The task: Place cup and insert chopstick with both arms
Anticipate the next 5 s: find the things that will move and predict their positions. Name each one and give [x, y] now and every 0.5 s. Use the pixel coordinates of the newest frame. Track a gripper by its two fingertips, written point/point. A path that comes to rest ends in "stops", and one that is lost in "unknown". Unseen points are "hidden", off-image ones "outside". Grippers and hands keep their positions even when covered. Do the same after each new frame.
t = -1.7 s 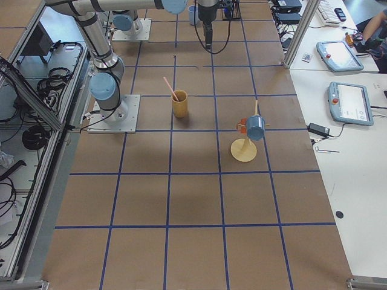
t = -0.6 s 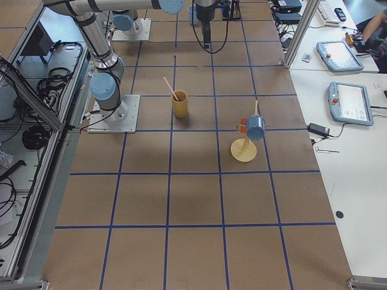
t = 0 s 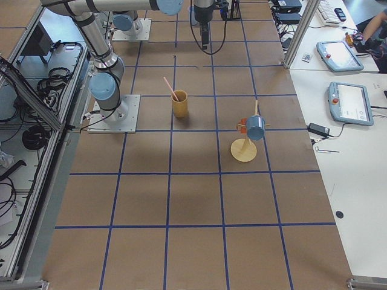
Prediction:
robot's left gripper: outside outside outside outside outside outside outside outside outside outside/[192, 2] [192, 1]/[192, 6]
robot's right gripper: [203, 37]/[205, 49] [202, 38]/[203, 50] [202, 38]/[203, 51] [201, 39]/[203, 51] [201, 39]/[202, 51] [201, 39]/[202, 51] [201, 40]/[202, 53] [200, 41]/[201, 53] [200, 41]/[201, 53] [196, 50]/[194, 62] [186, 64]/[180, 76]

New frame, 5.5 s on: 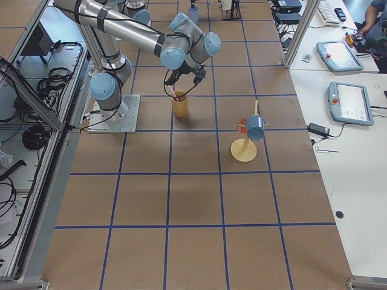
light blue cup: [193, 15] [197, 19] [201, 22] [206, 26] [220, 35] [229, 43] [230, 50] [232, 56] stops
pink chopstick: [175, 95] [175, 95] [176, 96] [176, 96] [176, 96] [177, 93] [179, 86] [181, 78] [189, 68] [196, 57] [213, 42]
robot's left gripper: [192, 5]/[193, 9] [192, 11]/[192, 12] [196, 11]/[196, 11] [203, 22]/[203, 22] [215, 30]/[215, 30] [228, 41]/[228, 41] [228, 48]/[228, 49] [228, 49]/[230, 51] [230, 31]/[237, 38] outside/[231, 6] outside
robot's right gripper: [174, 73]/[166, 84] [170, 77]/[162, 85] [168, 81]/[164, 86] [168, 82]/[164, 85] [167, 83]/[166, 84] [170, 82]/[169, 83] [172, 76]/[171, 77] [173, 65]/[172, 66] [175, 55]/[174, 56] [186, 41]/[184, 42] [209, 23]/[207, 24]

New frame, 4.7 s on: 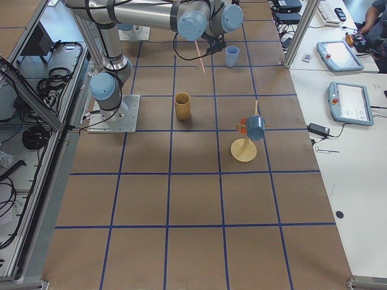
pink chopstick: [199, 54] [220, 35] [233, 28] hidden hidden hidden hidden hidden [227, 48] stops
robot's right gripper: [193, 36]/[192, 37] [217, 17]/[216, 17] [233, 8]/[232, 8] [239, 11]/[238, 11] [236, 17]/[235, 17] [234, 20]/[233, 21] [237, 21]/[230, 22] [241, 22]/[225, 26] [236, 25]/[221, 32] [222, 36]/[212, 47] [212, 45]/[211, 57]

